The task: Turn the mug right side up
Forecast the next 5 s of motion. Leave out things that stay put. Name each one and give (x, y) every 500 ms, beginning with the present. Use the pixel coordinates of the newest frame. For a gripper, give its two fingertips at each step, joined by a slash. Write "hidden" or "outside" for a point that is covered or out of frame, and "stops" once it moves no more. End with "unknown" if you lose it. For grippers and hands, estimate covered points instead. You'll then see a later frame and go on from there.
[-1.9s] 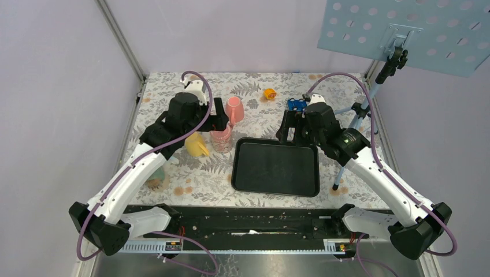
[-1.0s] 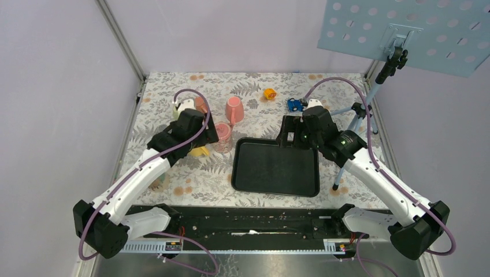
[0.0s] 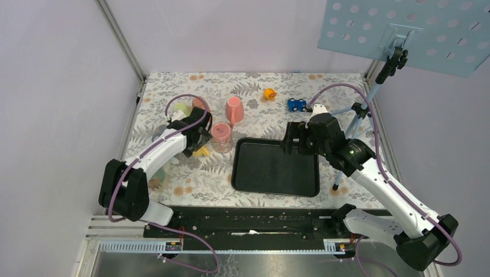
yellow mug: (197, 145) (197, 145) (197, 145) (197, 145) (198, 130) (206, 115) (232, 102) (245, 97) (250, 96) (253, 96) (256, 94)
robot's left gripper: (191, 151)/(203, 140) (195, 152)/(202, 145) (198, 150)/(200, 147) (198, 148)/(201, 147) (193, 143)/(196, 142) (199, 122)/(201, 120) (229, 111)/(232, 109) (244, 107)/(246, 105) (248, 107)/(250, 106) (250, 107)/(251, 105) (254, 106)/(254, 104)
robot's right gripper: (281, 145)/(303, 144) (283, 147)/(305, 146) (285, 150)/(306, 149) (284, 150)/(305, 149) (278, 148)/(298, 148) (269, 144)/(287, 146) (256, 130)/(271, 134) (248, 115)/(257, 121) (249, 117)/(255, 124) (248, 112)/(254, 119) (249, 108)/(251, 113)

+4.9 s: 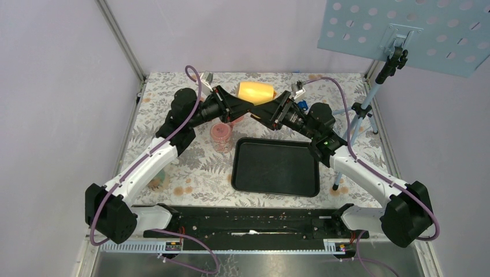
yellow mug: (256, 94) (257, 93) (257, 95) (262, 103) (274, 116) (288, 145) (296, 146) (300, 148) (300, 150) (300, 152) (302, 154)
robot's left gripper: (253, 106)/(254, 104) (255, 105)/(255, 103) (255, 108)/(256, 107) (252, 118)/(257, 111) (238, 127)/(251, 121) (234, 128)/(249, 123) (237, 130)/(252, 125) (265, 159)/(274, 156) (288, 164)/(292, 161) (296, 164)/(298, 163) (298, 167)/(299, 166)
robot's right gripper: (250, 108)/(252, 113) (250, 110)/(250, 112) (250, 113)/(251, 115) (256, 120)/(257, 121) (271, 132)/(274, 133) (294, 149)/(297, 149) (300, 149)/(303, 149) (295, 144)/(298, 144) (295, 146)/(298, 146) (294, 147)/(297, 147) (294, 152)/(296, 152)

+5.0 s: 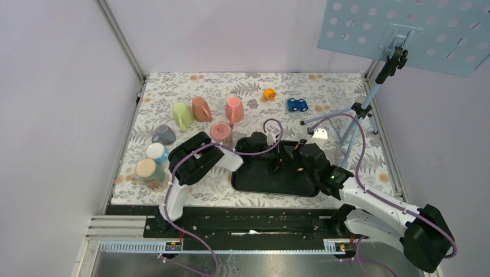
robot's left gripper: (298, 167)/(299, 166) (297, 168)/(298, 167) (295, 168)/(296, 167) (290, 169)/(291, 168) (287, 169)/(288, 168) (285, 170)/(286, 169) (283, 167)/(284, 166) (282, 164)/(283, 162) (280, 162)/(282, 161) stops
robot's right gripper: (294, 151)/(296, 152) (292, 153)/(295, 154) (289, 153)/(292, 153) (284, 153)/(287, 153) (280, 154)/(283, 154) (276, 155)/(280, 155) (274, 156)/(281, 156) (274, 157)/(282, 158) (273, 158)/(285, 159) (272, 161)/(288, 163) (278, 171)/(297, 174)

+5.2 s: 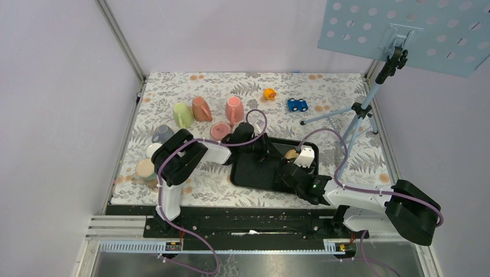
robot's right gripper: (279, 171)/(298, 174) (283, 170)/(298, 171) (287, 168)/(300, 169) (291, 162)/(299, 162) (296, 159)/(297, 159) (300, 159)/(301, 159) (301, 159)/(305, 160) (302, 159)/(306, 160) (300, 161)/(302, 161) (293, 161)/(303, 162) (291, 159)/(302, 161)

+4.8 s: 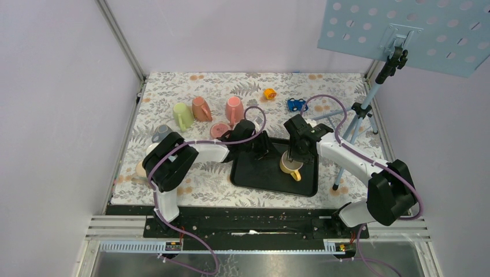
yellow mug: (291, 164) (289, 159) (291, 159) (294, 158) (298, 155) (301, 154) (304, 153) hidden hidden hidden (308, 152)
robot's left gripper: (277, 157)/(281, 155) (271, 156)/(276, 154) (276, 163)/(280, 160) (285, 164)/(289, 162) (292, 161)/(296, 159) (298, 162)/(302, 160) (304, 164)/(308, 162) (309, 166)/(313, 164) (306, 168)/(310, 167) (285, 151)/(294, 147) (242, 126)/(259, 120)
robot's right gripper: (292, 160)/(303, 162) (290, 158)/(303, 160) (291, 151)/(306, 154) (286, 148)/(304, 151) (285, 147)/(303, 150) (286, 147)/(304, 149) (286, 148)/(304, 150) (285, 149)/(304, 151) (284, 149)/(304, 151) (280, 144)/(302, 147) (277, 141)/(300, 143)

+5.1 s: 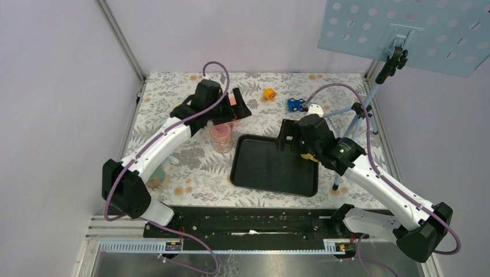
pink patterned mug: (221, 138) (221, 138) (221, 139) (221, 142) (220, 144) stops
robot's left gripper: (231, 119)/(250, 113) (223, 108)/(244, 108) (224, 120)/(240, 122) (224, 131)/(233, 133) (224, 131)/(231, 133) (221, 133)/(228, 135) (221, 133)/(228, 135) (222, 134)/(229, 136) (222, 135)/(229, 137) stops

